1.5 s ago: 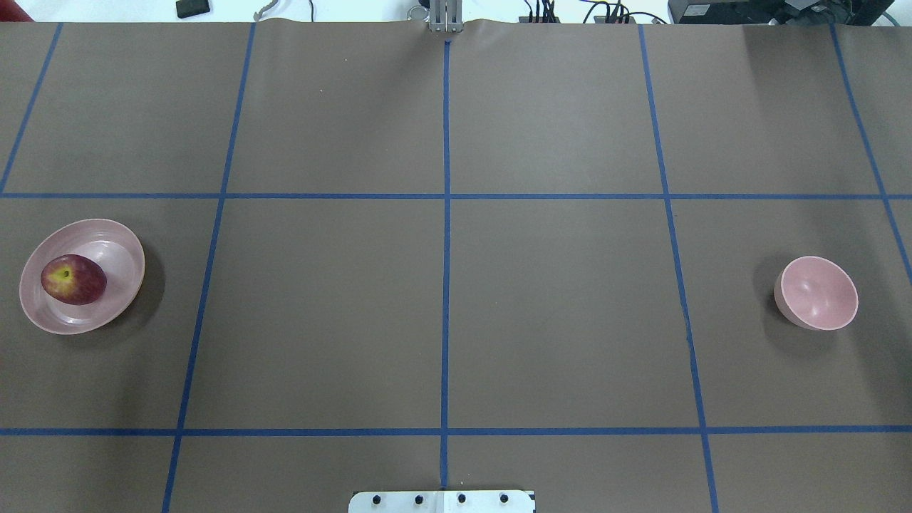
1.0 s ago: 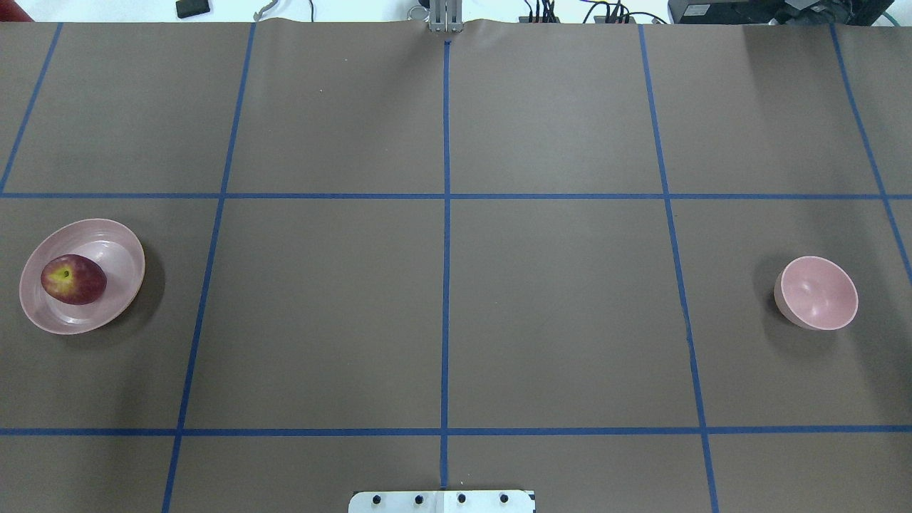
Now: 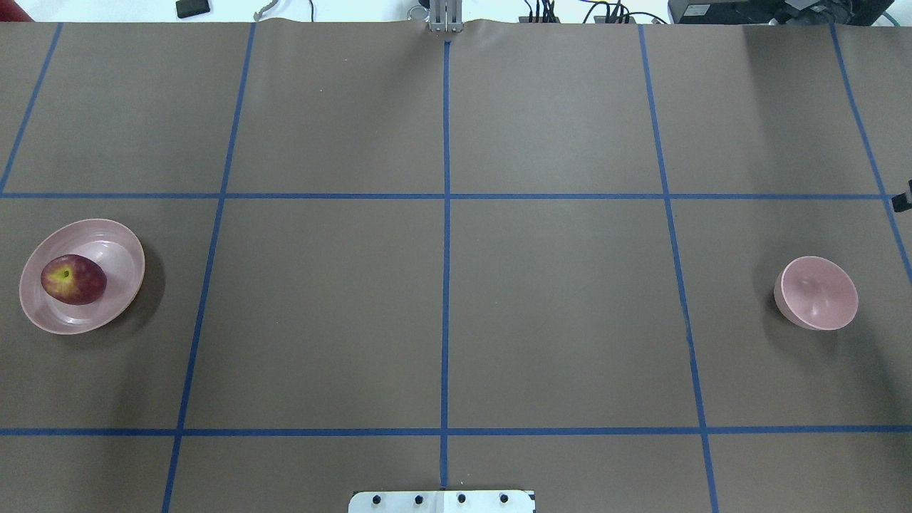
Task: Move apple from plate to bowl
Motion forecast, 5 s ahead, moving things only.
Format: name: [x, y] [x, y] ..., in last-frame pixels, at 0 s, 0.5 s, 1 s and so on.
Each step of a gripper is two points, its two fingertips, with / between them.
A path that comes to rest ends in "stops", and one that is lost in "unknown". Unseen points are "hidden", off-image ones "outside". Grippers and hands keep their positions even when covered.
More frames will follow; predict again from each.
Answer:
pink bowl: [815, 294] [813, 293] [811, 292] [809, 291] [751, 242] [606, 205] [461, 222] [441, 244] stops
robot's right gripper: [897, 200]/outside [843, 261]/[890, 259] [832, 286]/[869, 281] [831, 286]/[834, 285] [781, 240]/[783, 240] [617, 209]/[619, 209] [481, 236]/[483, 236] [465, 257]/[467, 257] [459, 252]/[477, 258] [483, 176]/[537, 193] [636, 114]/[692, 119]

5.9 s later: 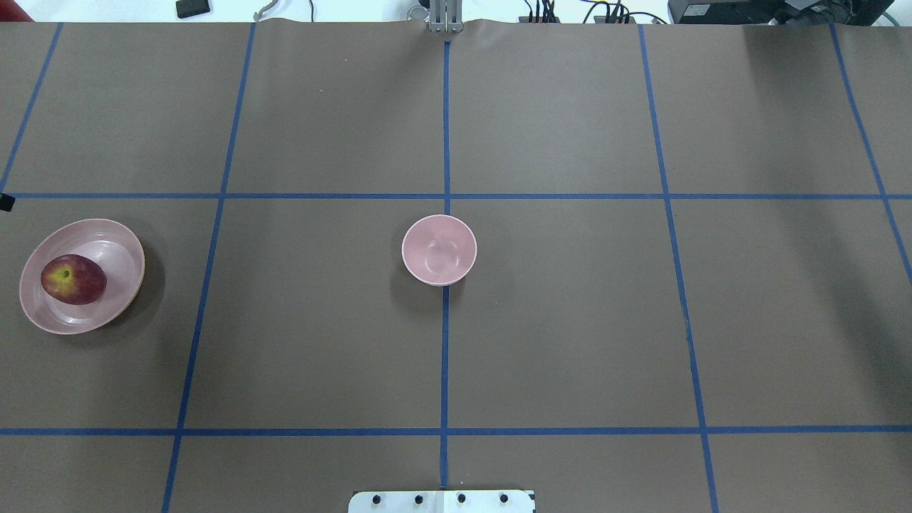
red apple: [73, 279] [73, 279] [73, 279] [73, 279] [74, 278] [87, 259] [134, 224] [235, 220] [360, 234] [435, 244] [438, 248]
robot's left gripper: outside/[25, 211] [29, 228]/[76, 244] [50, 254]/[95, 271] [54, 272]/[98, 290] [59, 281]/[100, 297] [73, 267]/[110, 282] [156, 218]/[201, 225] [291, 233]/[338, 234] [394, 242]/[441, 239] [416, 255]/[462, 252] [417, 254]/[468, 252]

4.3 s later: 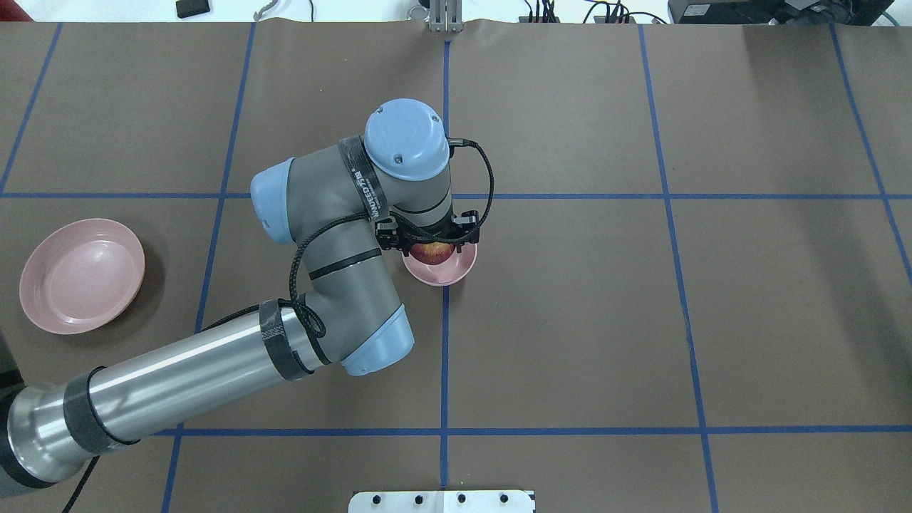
robot's left gripper: [410, 250]/[457, 247] [418, 255]/[465, 253] [417, 253]/[470, 251] [399, 240]/[453, 240] [288, 204]/[343, 214] [86, 148]/[140, 168] outside outside outside stops

